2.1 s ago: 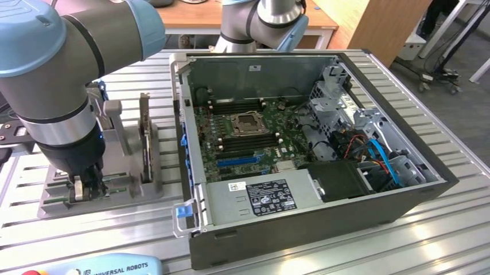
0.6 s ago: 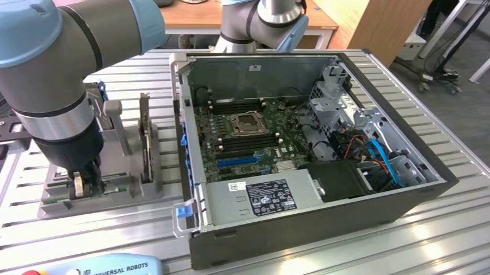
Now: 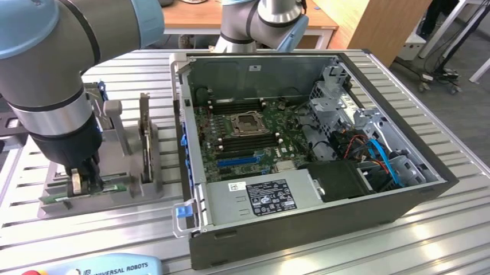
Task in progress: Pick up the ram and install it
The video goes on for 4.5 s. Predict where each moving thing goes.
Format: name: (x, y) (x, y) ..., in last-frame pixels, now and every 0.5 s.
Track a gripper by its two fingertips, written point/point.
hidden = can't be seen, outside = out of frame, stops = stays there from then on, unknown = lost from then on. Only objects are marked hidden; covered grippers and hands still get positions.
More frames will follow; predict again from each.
green RAM stick: (83, 193) (82, 191) (80, 189) (79, 187) (78, 186) (76, 184) (75, 183) (74, 182) stops
gripper: (96, 189)/(96, 190) (95, 186)/(95, 187) (93, 184)/(93, 185) (92, 182)/(92, 182) (91, 179)/(91, 180) (90, 178)/(90, 179) (89, 176)/(89, 177) stops

